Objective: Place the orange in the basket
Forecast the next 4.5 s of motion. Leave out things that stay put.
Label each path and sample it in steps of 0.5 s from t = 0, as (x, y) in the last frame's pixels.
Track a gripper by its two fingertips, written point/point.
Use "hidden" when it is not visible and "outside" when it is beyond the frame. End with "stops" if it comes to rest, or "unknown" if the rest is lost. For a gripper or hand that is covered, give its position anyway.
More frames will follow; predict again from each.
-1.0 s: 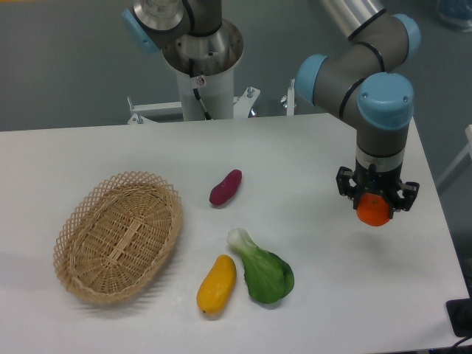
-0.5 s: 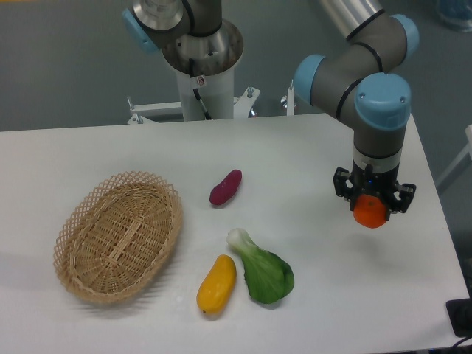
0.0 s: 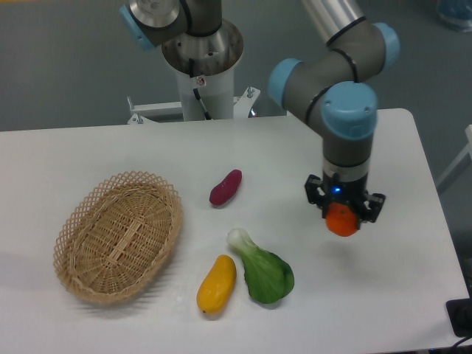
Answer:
orange: (342, 220) (295, 232) (233, 240) (180, 233) (127, 227) (131, 232) stops
gripper: (359, 224)/(338, 218) (302, 239)/(283, 232) (238, 250)/(220, 243) (158, 231)/(143, 222) (134, 232)/(113, 218) (144, 235)/(113, 216) (298, 221)/(257, 214) (375, 215)/(331, 207) (394, 215)/(350, 205) (391, 213)/(347, 202)

